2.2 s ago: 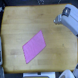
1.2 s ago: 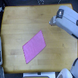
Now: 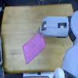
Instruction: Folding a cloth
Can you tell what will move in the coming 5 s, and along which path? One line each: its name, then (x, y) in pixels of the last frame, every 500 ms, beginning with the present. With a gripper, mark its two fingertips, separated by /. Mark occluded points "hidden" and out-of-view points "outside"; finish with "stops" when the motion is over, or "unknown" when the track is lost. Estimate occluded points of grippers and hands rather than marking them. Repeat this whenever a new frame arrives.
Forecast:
pink cloth: (34, 46) (34, 46) (34, 46) (34, 46) (34, 46) (35, 46) (36, 45) (37, 44) (38, 43) (36, 44) (35, 46)
robot gripper: (40, 33)/(48, 34) (40, 35)/(47, 36) (40, 37)/(47, 37) (40, 39)/(47, 39) (41, 40)/(45, 40) (42, 40)/(44, 40) (42, 39)/(43, 38) (43, 36)/(44, 36) (43, 34)/(44, 34) (38, 35)/(39, 35) (32, 42)/(33, 42)

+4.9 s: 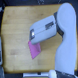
pink cloth: (35, 46) (34, 48) (34, 49) stops
robot gripper: (33, 40)/(34, 40) (30, 48)/(31, 47) (29, 49)/(30, 49) (28, 49)/(31, 48) (28, 49)/(33, 48) (27, 49)/(34, 48) (28, 45)/(35, 44) (33, 36)/(40, 36) (39, 26)/(47, 26) (46, 18)/(54, 18) (54, 16)/(63, 16)

